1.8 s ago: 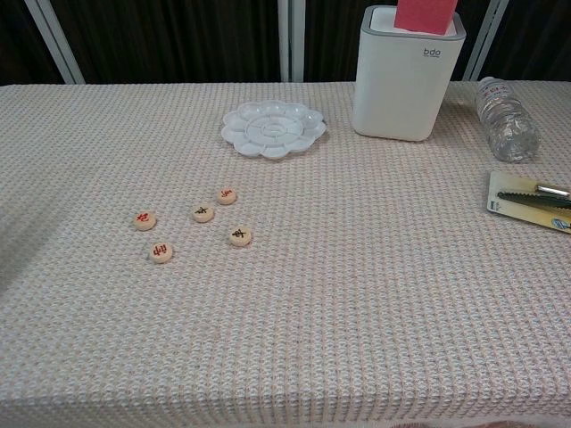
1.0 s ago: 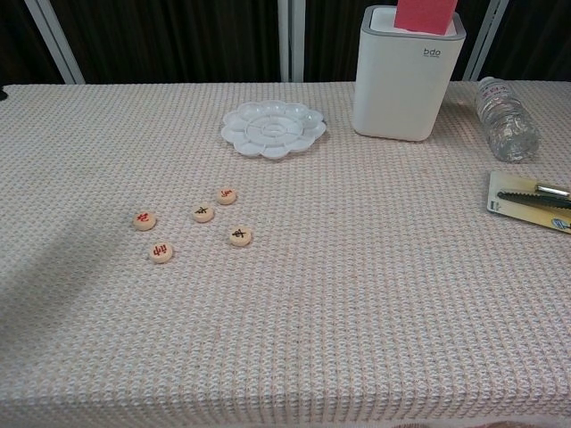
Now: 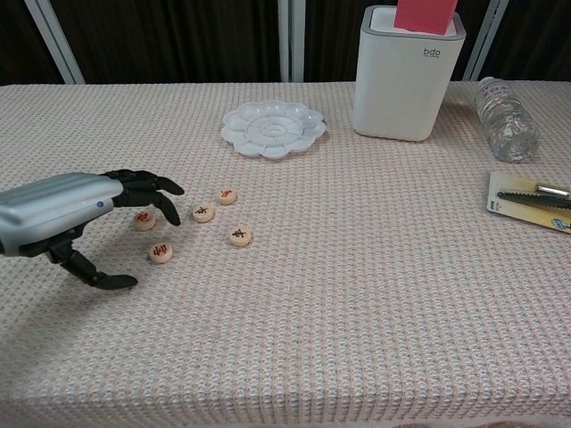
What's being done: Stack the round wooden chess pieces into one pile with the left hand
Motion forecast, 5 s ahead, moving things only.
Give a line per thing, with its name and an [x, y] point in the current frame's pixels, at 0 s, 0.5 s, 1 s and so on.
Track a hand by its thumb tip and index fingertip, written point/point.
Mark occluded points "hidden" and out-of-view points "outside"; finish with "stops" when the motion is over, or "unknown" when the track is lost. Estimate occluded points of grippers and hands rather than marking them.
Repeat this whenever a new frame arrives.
round wooden chess piece with red character: [161, 253] [161, 253] [159, 254] [154, 248] [140, 221] stops
left robot hand: [137, 282]/[178, 225] [145, 272]/[170, 238] [148, 268]/[167, 242] [149, 258]/[161, 238] [137, 232]/[147, 212] [134, 229]/[144, 210] [136, 229]/[146, 210] [136, 228]/[153, 202] [161, 220]/[180, 193] [186, 224]/[201, 198] [197, 222]/[210, 199]

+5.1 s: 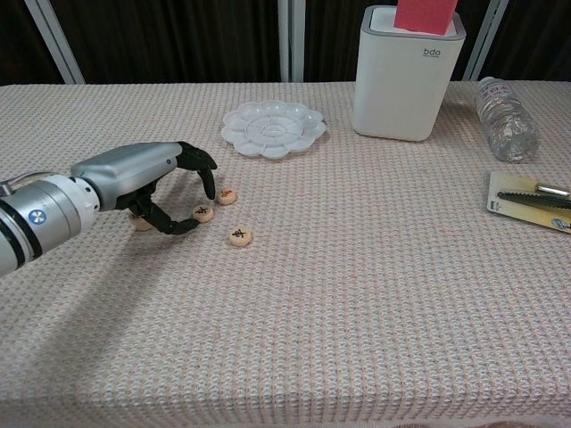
round wooden chess piece with black character: [203, 213] [203, 214] [199, 204] [141, 206] [127, 207] [137, 209] [138, 211] [138, 211] hidden hidden hidden
left robot hand: [199, 221]/[211, 199] [199, 225]/[209, 205] [198, 213]/[204, 195] [140, 216]/[147, 197] [126, 217]/[133, 198] [136, 218]/[142, 200] [136, 220]/[145, 201] [163, 219]/[178, 193] [214, 235]/[233, 208] [234, 249]/[249, 225] [235, 250]/[245, 230]

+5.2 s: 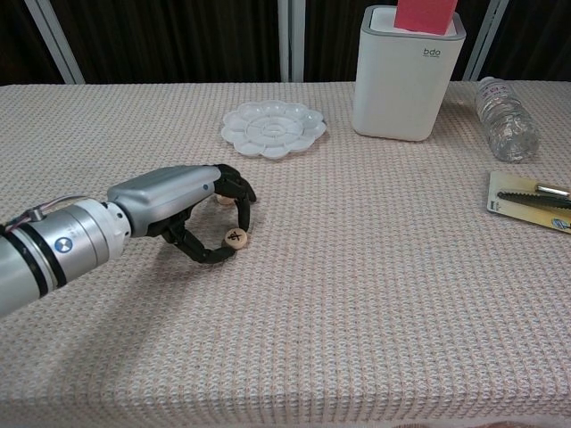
round wooden chess piece with black character: [236, 238] [192, 195] [145, 204] [139, 202] [136, 202] stops
left robot hand: [235, 250]/[244, 231] [191, 208]/[200, 187] [145, 215]/[153, 197] [139, 212]/[148, 194] [136, 212]/[145, 194] [135, 214]/[146, 195] [135, 214]/[149, 191] [192, 205]/[208, 180] [220, 202]/[233, 178] [222, 206]/[232, 184] [223, 206]/[229, 188]

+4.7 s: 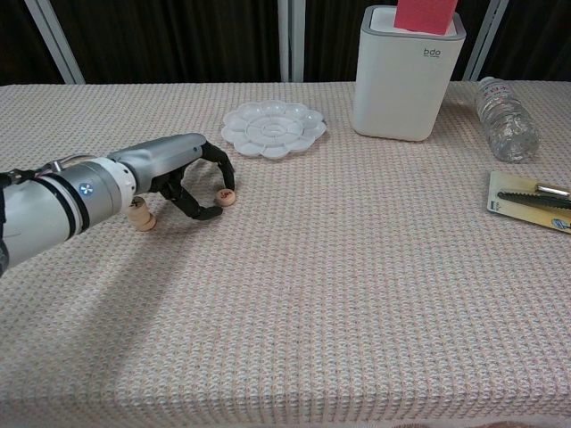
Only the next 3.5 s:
round wooden chess piece with red character: [226, 197] [223, 194] [185, 164] [124, 187] [116, 199] [124, 201] [130, 199] [131, 200]
left robot hand: [222, 210]/[230, 190] [223, 202]/[229, 186] [185, 173]/[190, 156] [124, 197]/[130, 179] [116, 208]/[121, 191] [124, 210]/[130, 192] [129, 209]/[135, 190] [129, 209]/[137, 191]

